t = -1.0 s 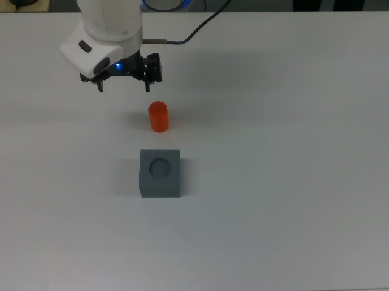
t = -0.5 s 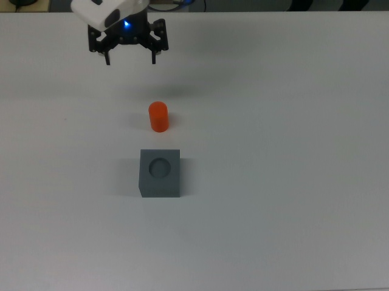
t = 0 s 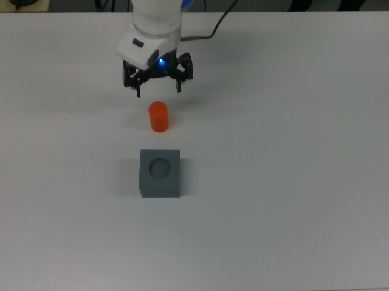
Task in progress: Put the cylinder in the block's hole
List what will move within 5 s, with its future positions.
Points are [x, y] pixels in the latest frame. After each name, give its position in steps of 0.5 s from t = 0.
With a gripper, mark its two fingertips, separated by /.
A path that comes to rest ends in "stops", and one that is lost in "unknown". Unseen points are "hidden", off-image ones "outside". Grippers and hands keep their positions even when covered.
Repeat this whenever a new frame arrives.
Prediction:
orange cylinder: [159, 116] [159, 116] [161, 121] [159, 130] [158, 149] [158, 160] [158, 159] [158, 156] [160, 160] stops
gripper: [140, 94]/[177, 89] [148, 110]/[179, 106] [154, 115]/[172, 112] [146, 122]/[169, 120] [146, 141]/[168, 140] [145, 154]/[168, 153] [145, 154]/[168, 153] [146, 150]/[168, 148] [130, 141]/[167, 140] [101, 92]/[144, 93] [98, 93]/[140, 95]

